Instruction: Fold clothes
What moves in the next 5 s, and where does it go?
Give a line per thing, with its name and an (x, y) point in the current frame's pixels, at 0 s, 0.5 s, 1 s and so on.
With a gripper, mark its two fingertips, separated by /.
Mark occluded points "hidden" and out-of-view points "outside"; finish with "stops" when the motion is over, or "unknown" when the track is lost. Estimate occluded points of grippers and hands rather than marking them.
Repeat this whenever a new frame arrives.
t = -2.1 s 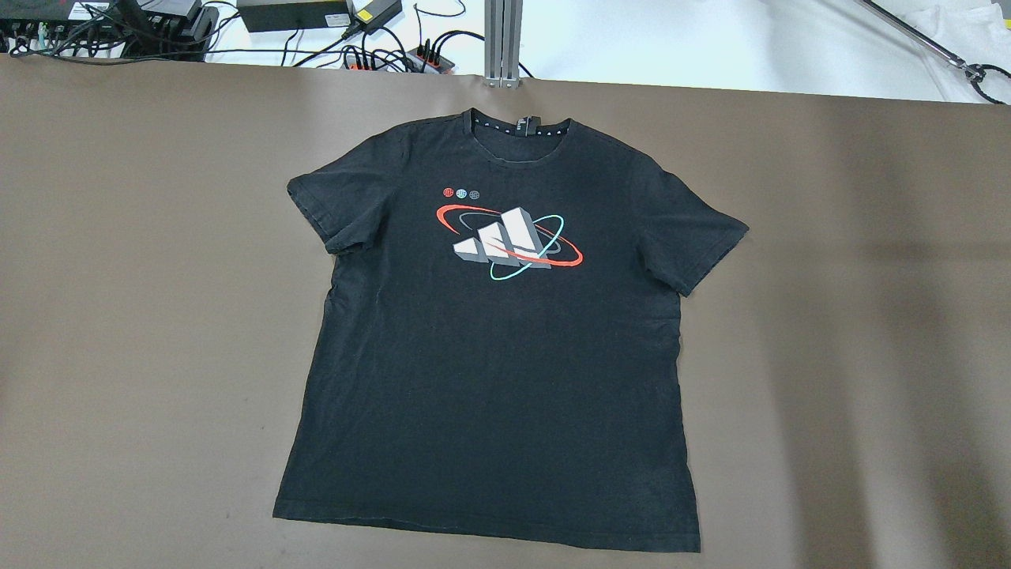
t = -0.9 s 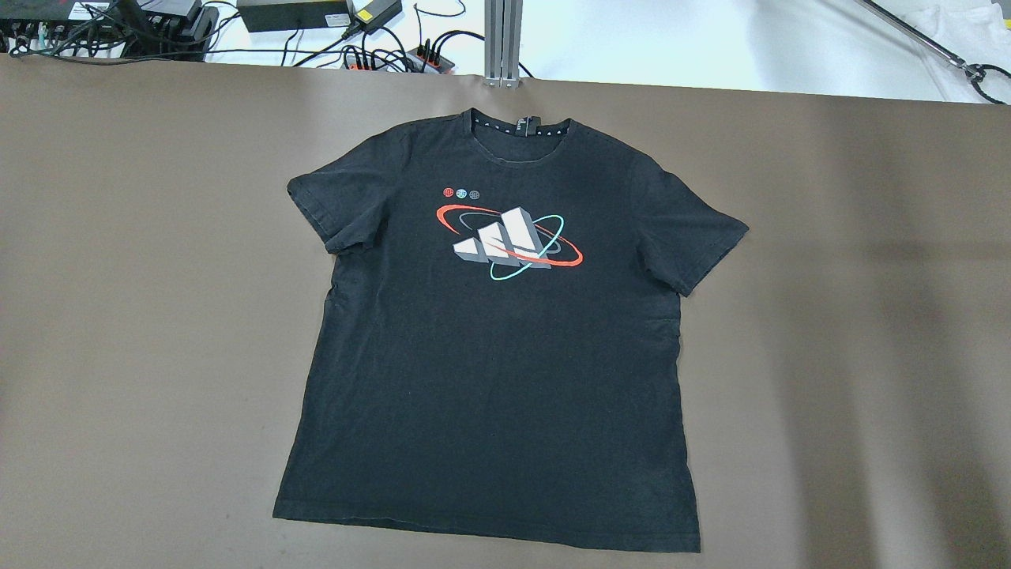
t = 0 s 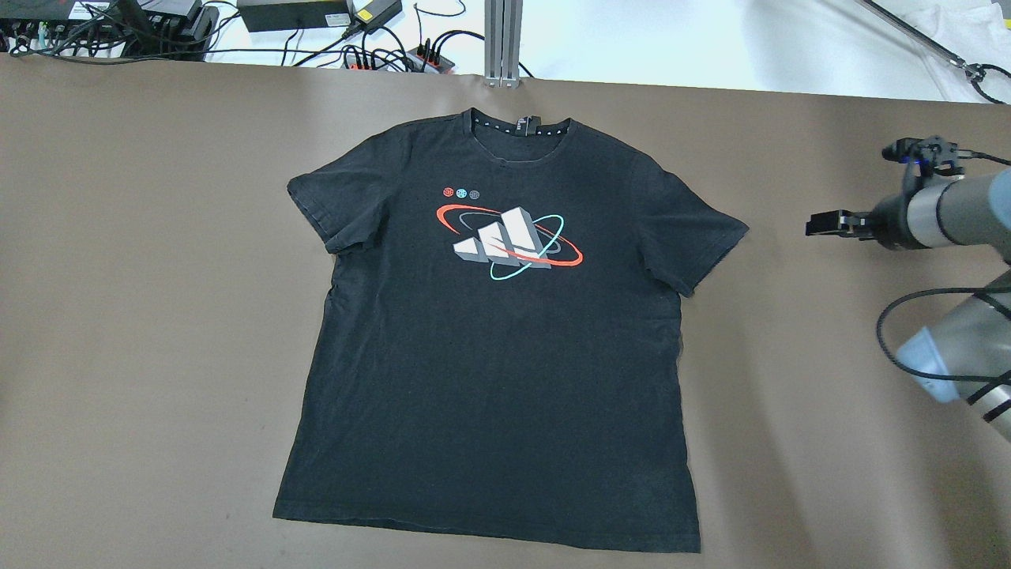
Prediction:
robot's left gripper: outside outside outside outside outside outside outside outside outside outside (46, 152)/(96, 166)
robot's right gripper: (809, 230)/(858, 235) (749, 221)/(789, 227) (737, 222)/(768, 225) (734, 228)/(747, 229) (731, 225)/(732, 225) (685, 207)/(686, 207) (623, 214)/(623, 214) (597, 218)/(598, 218) (591, 213)/(593, 213) (576, 208)/(599, 208) (562, 206)/(613, 207)

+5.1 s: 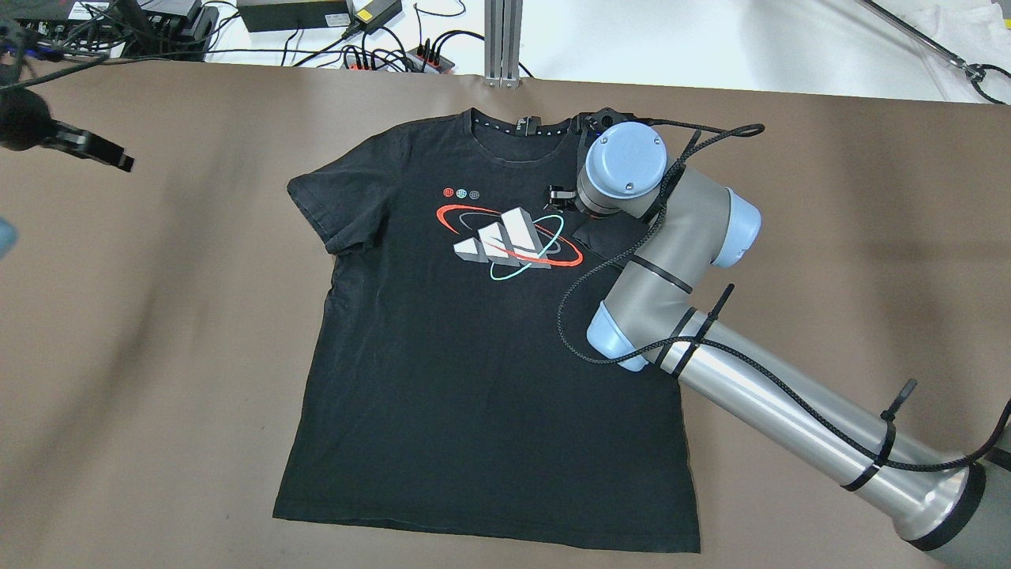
robot's left gripper: (94, 151)/(140, 164) (254, 157)/(282, 163) (273, 170)/(296, 175) (282, 188)/(300, 192) (292, 190)/(294, 190) (320, 173)/(320, 173) (392, 179)/(392, 179) (420, 202)/(421, 202) (414, 202)/(433, 201) (359, 218)/(411, 211) (318, 268)/(370, 256)
robot's right gripper: (561, 206)/(613, 207) (568, 211)/(619, 212) (576, 216)/(627, 216) (578, 217)/(628, 218) (578, 217)/(628, 218) (584, 221)/(635, 221) (587, 223)/(638, 223) (595, 228)/(646, 227) (593, 229)/(644, 230) (568, 285)/(619, 300) (603, 417)/(651, 441)

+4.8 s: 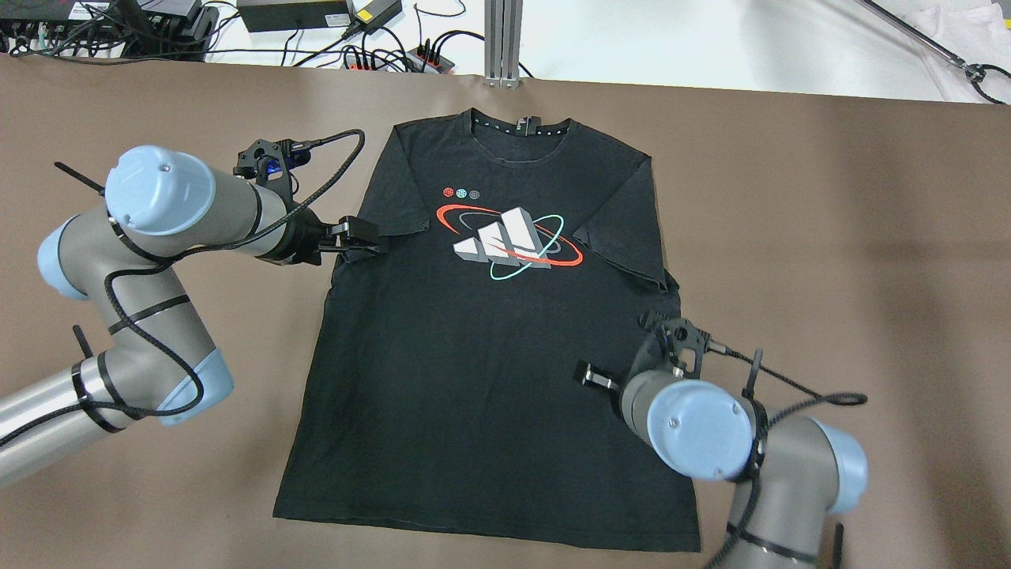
robot's left gripper: (324, 258)/(377, 246) (309, 287)/(362, 273) (308, 295)/(362, 281) (308, 297)/(361, 283) (311, 297)/(364, 283) (312, 299)/(365, 285) (255, 351)/(310, 334) (273, 483)/(306, 471) (270, 516)/(291, 509) (270, 517)/(288, 511) (277, 525)/(278, 525)
robot's right gripper: (589, 372)/(640, 394) (647, 510)/(693, 535) (665, 548)/(703, 567) (678, 552)/(698, 562) (684, 551)/(702, 560) (693, 553)/(694, 553) (683, 553)/(684, 553) (680, 554)/(681, 555) stops

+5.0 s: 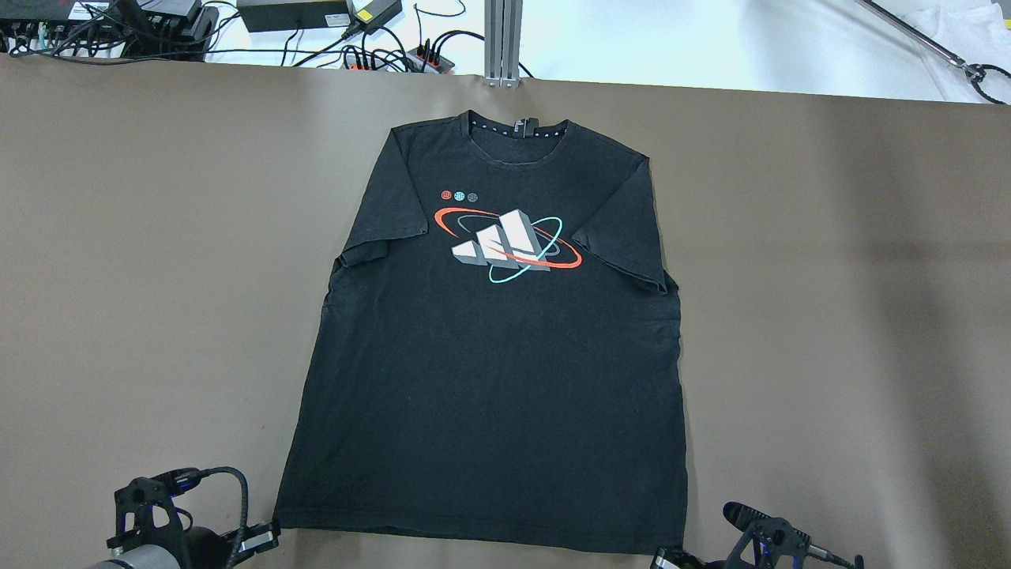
black printed t-shirt: (499, 343) (495, 342) (501, 293) (502, 256) (500, 241) (503, 236) (503, 233) (494, 227) stops
robot's left gripper: (278, 524)/(279, 524) (269, 487)/(269, 487) (306, 316)/(306, 315) (300, 207)/(300, 207) (289, 177)/(289, 177) (319, 153)/(319, 152) (331, 142)/(331, 142) (327, 142)/(327, 141) (313, 140)/(324, 132) (306, 139)/(331, 122) (307, 138)/(333, 121)
robot's right gripper: (676, 555)/(676, 556) (669, 501)/(669, 501) (672, 346)/(673, 346) (694, 238)/(695, 238) (707, 193)/(708, 193) (693, 174)/(694, 175) (683, 171)/(684, 171) (673, 170)/(673, 170) (641, 147)/(663, 157) (650, 178)/(684, 194) (644, 258)/(681, 278)

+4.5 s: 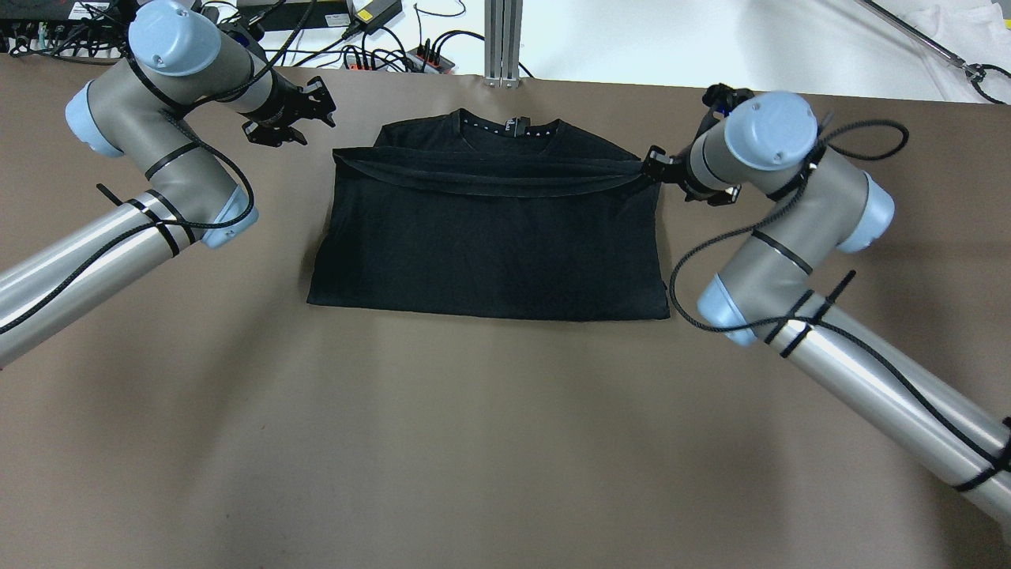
black printed t-shirt: (493, 226) (493, 226) (493, 226) (493, 227) (493, 228) (493, 232) (507, 276) (543, 392) (548, 406) stops
robot's left gripper: (306, 139)/(331, 122) (307, 138)/(333, 121) (313, 136)/(339, 118) (318, 135)/(346, 116) (321, 134)/(349, 115) (322, 134)/(350, 114) (326, 135)/(353, 116) (335, 130)/(363, 111) (354, 152)/(382, 130) (322, 265)/(351, 242) (328, 351)/(357, 330)
robot's right gripper: (650, 177)/(684, 193) (644, 258)/(681, 278) (648, 271)/(686, 292) (646, 275)/(680, 295) (643, 292)/(665, 307) (649, 316)/(649, 316) (630, 400)/(631, 401) (628, 564)/(630, 565) (606, 565)/outside (601, 460)/(654, 495) (603, 432)/(653, 466)

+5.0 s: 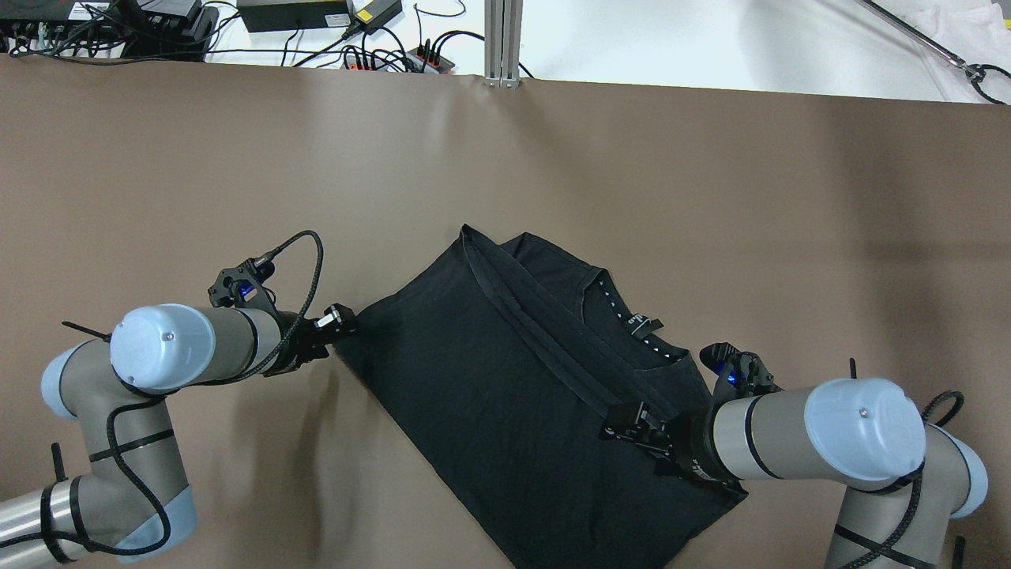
black printed t-shirt: (548, 406) (542, 402) (536, 397) (530, 392) (491, 340) (486, 306) stops
robot's left gripper: (328, 349)/(357, 328) (333, 362)/(362, 342) (347, 356)/(365, 343) (350, 313)/(351, 312) (385, 186)/(385, 185) (432, 134)/(434, 133) (404, 143)/(433, 127) (375, 157)/(420, 135) stops
robot's right gripper: (602, 433)/(653, 466) (605, 431)/(655, 463) (606, 430)/(657, 461) (606, 426)/(656, 458) (607, 416)/(657, 448) (607, 405)/(655, 437) (585, 381)/(632, 413) (528, 395)/(581, 401) (516, 427)/(544, 418) (520, 449)/(544, 439) (526, 454)/(536, 450)

